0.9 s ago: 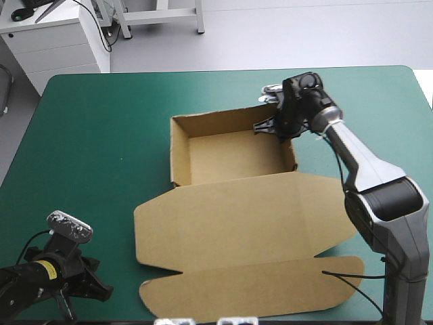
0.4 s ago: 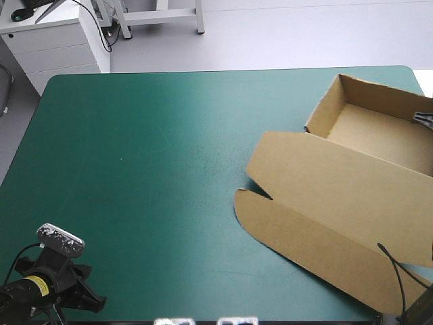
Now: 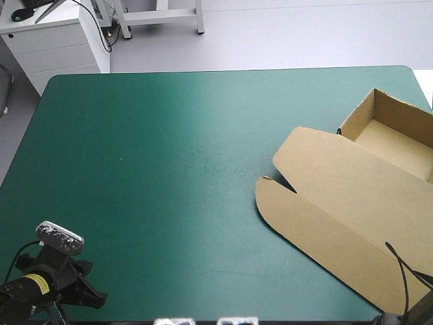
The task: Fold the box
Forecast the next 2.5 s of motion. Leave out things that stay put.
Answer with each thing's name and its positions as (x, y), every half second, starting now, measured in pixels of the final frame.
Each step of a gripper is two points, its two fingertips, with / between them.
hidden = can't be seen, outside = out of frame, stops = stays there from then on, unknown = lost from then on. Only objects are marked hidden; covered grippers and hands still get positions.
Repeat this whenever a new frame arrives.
left gripper: (68, 257)/(90, 265) (68, 255)/(91, 263) (69, 248)/(93, 256) (74, 259)/(98, 267) stops
right gripper: outside outside (399, 187)/(421, 191) (396, 264)/(419, 268) (388, 266)/(413, 270) (380, 269)/(407, 271)

